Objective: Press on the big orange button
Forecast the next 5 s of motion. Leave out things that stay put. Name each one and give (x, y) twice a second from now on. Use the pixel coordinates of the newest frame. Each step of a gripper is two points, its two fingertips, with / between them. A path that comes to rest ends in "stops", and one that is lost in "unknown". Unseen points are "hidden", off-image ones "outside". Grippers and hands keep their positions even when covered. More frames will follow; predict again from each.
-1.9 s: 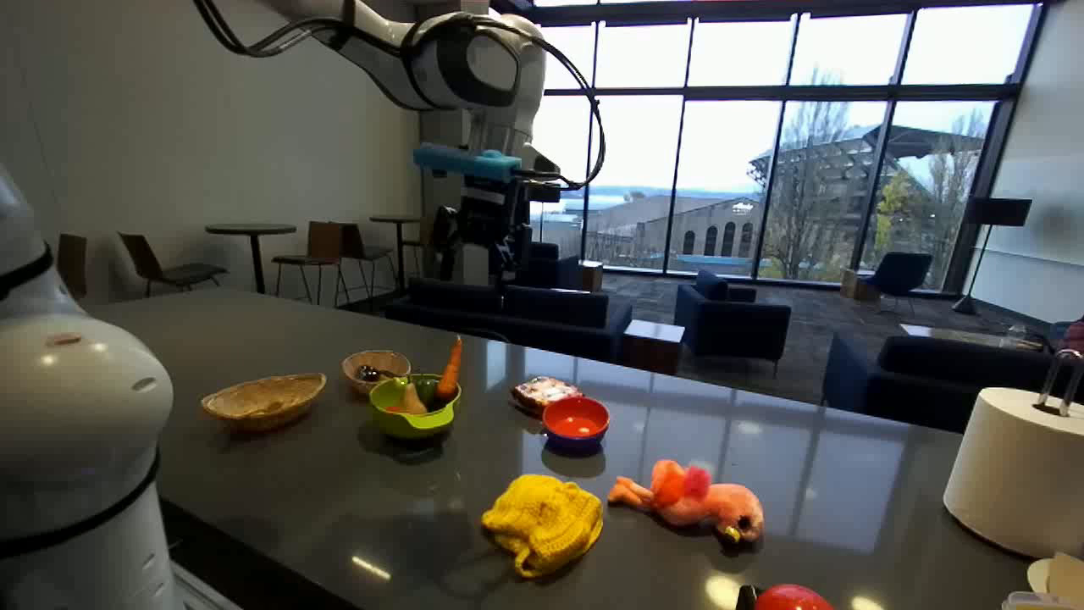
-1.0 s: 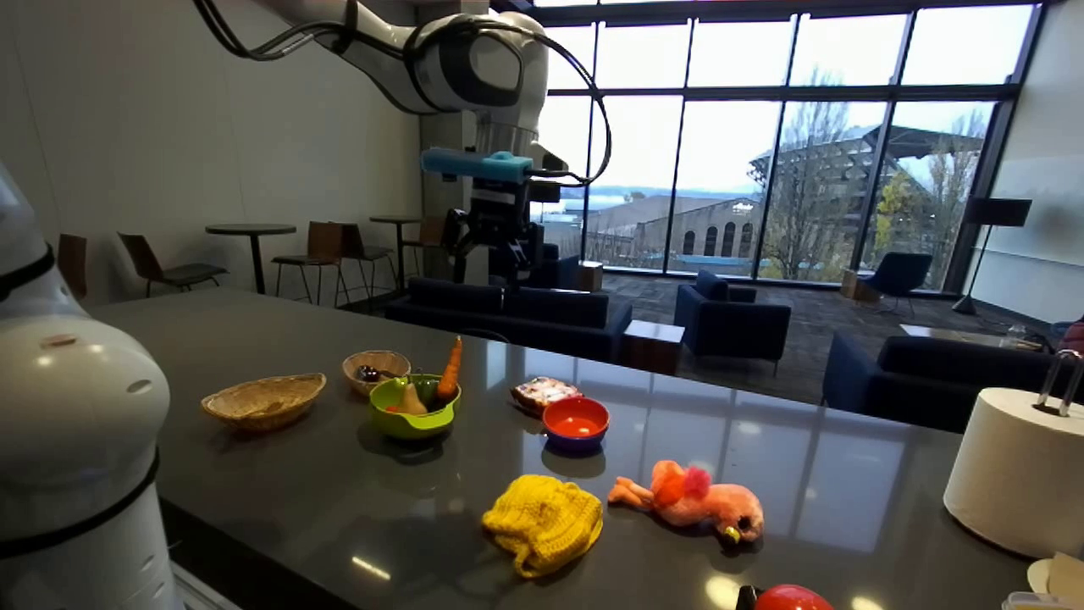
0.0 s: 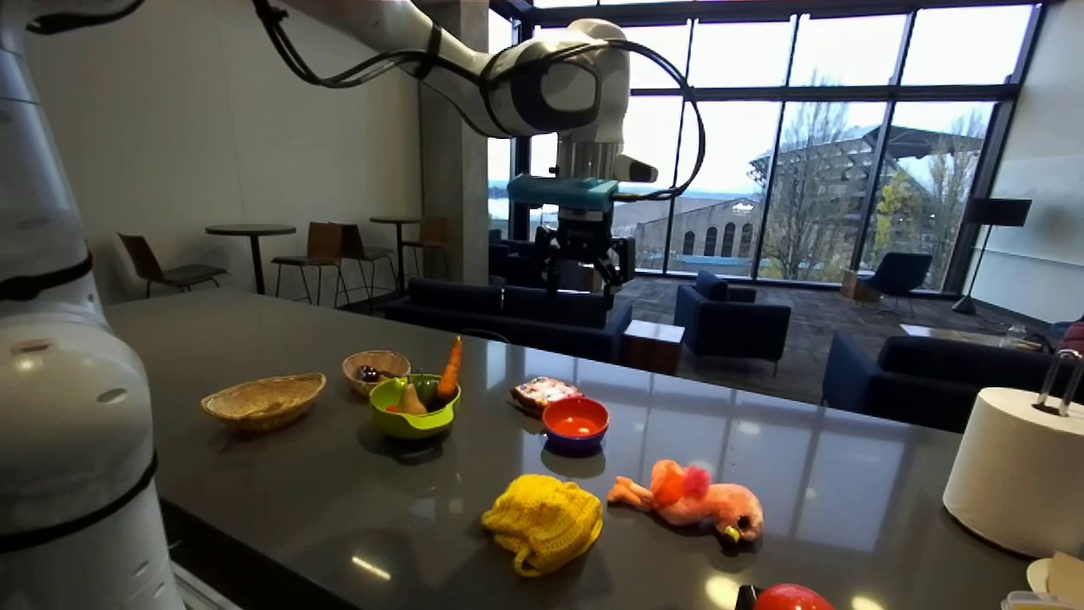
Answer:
gripper: (605, 310)/(554, 298) (624, 304)/(575, 289) (624, 304)/(575, 289) (624, 306)/(575, 291) (662, 318)/(612, 304) (734, 324)/(676, 311) (796, 356)/(727, 338) (830, 402)/(755, 375) (814, 449)/(745, 413) (798, 490)/(747, 455) (782, 512)/(770, 502)

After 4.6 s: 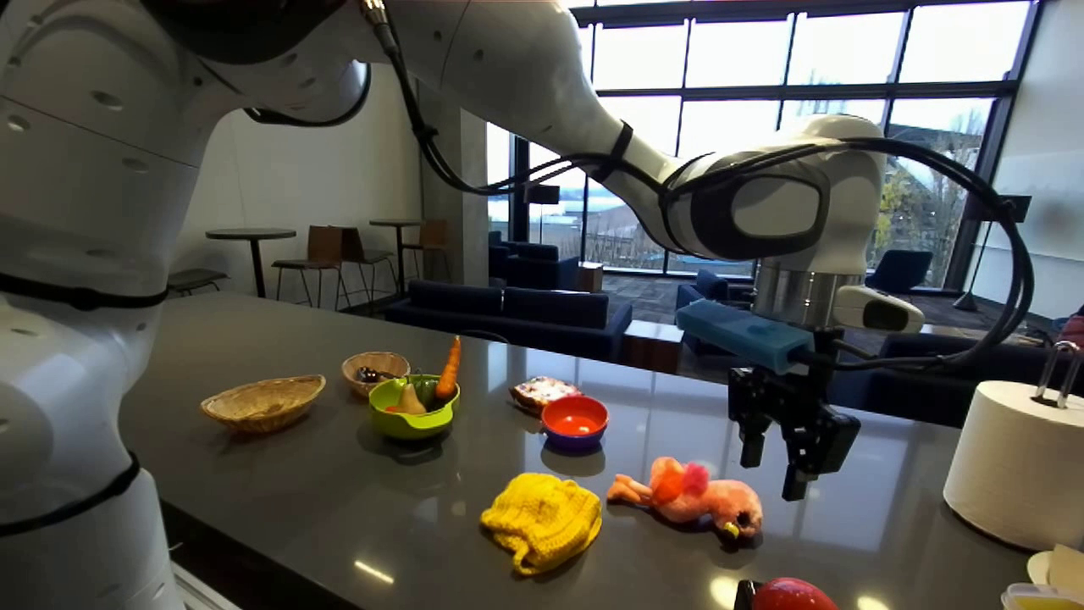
gripper: (794, 496)/(751, 465) (781, 512)/(777, 508) (797, 529)/(797, 528) (809, 556)/(808, 555) (800, 584)/(799, 583) (795, 589)/(795, 588) (800, 552)/(799, 551) (798, 470)/(797, 469) (724, 410)/(724, 410) (666, 384)/(666, 383) (621, 361)/(620, 361)

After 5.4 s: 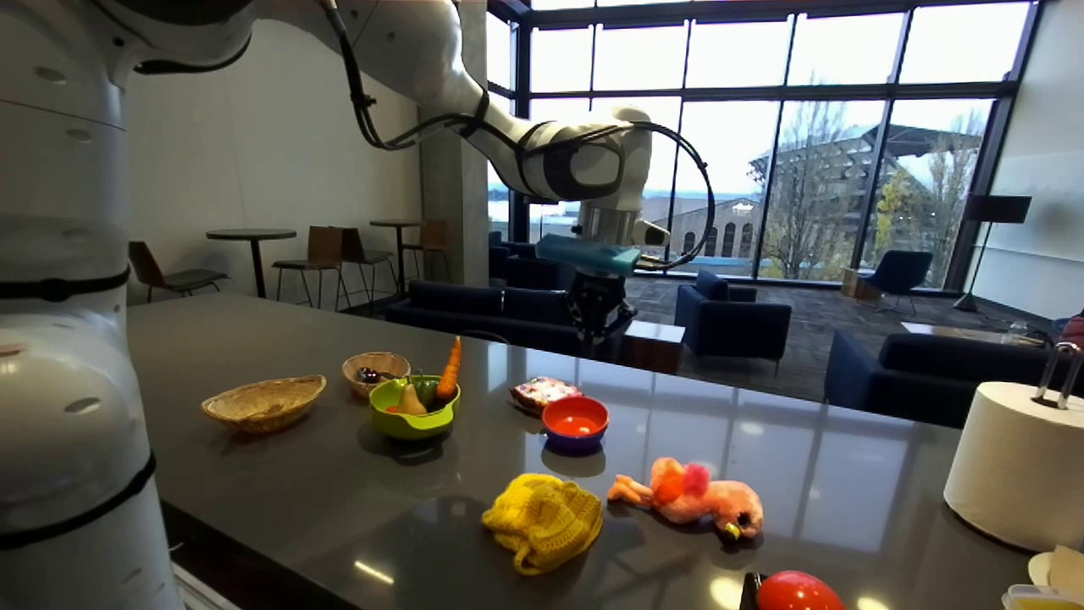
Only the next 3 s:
gripper: (588, 356)/(587, 356) (555, 355)/(554, 355) (522, 349)/(521, 349) (502, 335)/(501, 335) stops

